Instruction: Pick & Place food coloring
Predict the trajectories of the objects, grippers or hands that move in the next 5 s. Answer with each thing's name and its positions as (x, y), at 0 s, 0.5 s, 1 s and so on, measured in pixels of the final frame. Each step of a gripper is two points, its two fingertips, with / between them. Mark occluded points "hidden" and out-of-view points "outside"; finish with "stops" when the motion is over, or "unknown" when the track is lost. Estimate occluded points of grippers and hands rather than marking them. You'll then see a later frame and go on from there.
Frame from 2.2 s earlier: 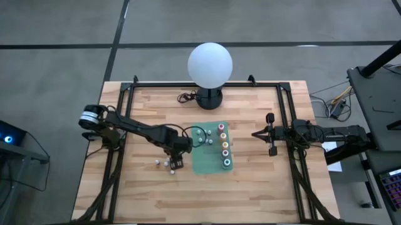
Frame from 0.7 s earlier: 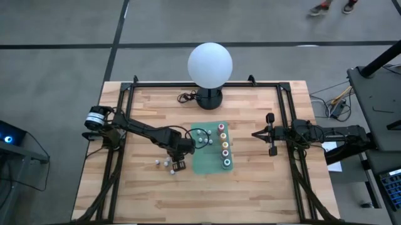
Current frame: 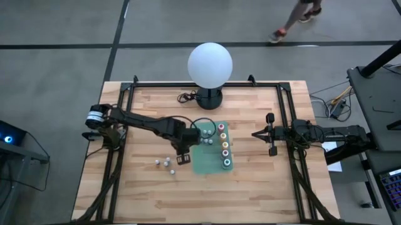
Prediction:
robot's left gripper: (187, 149)/(188, 151) (199, 144)/(199, 146) (201, 145)/(201, 147) (201, 147)/(201, 149) (203, 147)/(203, 149) (204, 148)/(203, 149) (203, 146)/(202, 147) (202, 146)/(201, 147) (203, 145)/(201, 147) (204, 143)/(202, 145) (204, 141)/(202, 144)

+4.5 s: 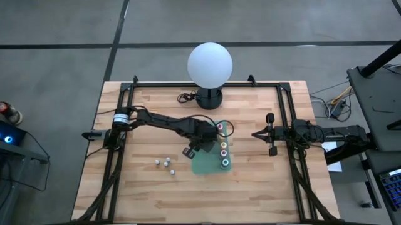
robot's left gripper: (204, 143)/(202, 145) (204, 141)/(202, 144) (203, 138)/(201, 141) (197, 141)/(196, 145) (189, 144)/(187, 148) (184, 145)/(181, 153) (180, 149)/(176, 157) (171, 153)/(167, 160) (162, 156)/(158, 164) stops

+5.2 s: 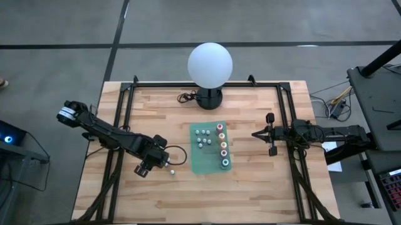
robot's left gripper: (161, 158)/(157, 165) (162, 159)/(157, 166) (162, 160)/(158, 167) (162, 161)/(159, 167) (161, 164)/(160, 165) (160, 161)/(159, 163) (175, 160)/(174, 162) (194, 155)/(193, 157) (205, 152)/(204, 154) (210, 146)/(209, 147) (211, 148)/(209, 149)

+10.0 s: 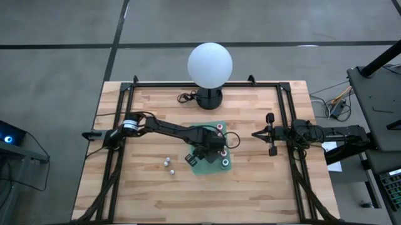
robot's left gripper: (207, 153)/(206, 154) (208, 152)/(205, 155) (208, 149)/(205, 152) (205, 147)/(202, 151) (202, 146)/(199, 150) (200, 147)/(200, 147) (196, 150)/(196, 150) (180, 152)/(180, 152) (164, 149)/(164, 149) (156, 156)/(156, 156) (157, 157)/(157, 157)

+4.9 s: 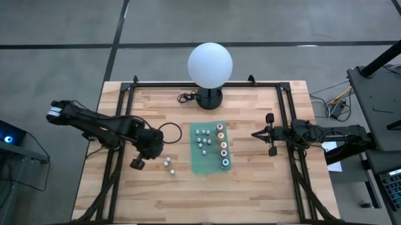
robot's left gripper: (156, 158)/(156, 158) (166, 157)/(166, 157) (170, 159)/(170, 159) (167, 154)/(172, 156) (167, 154)/(173, 158) (171, 156)/(177, 160) (168, 158)/(174, 162) stops

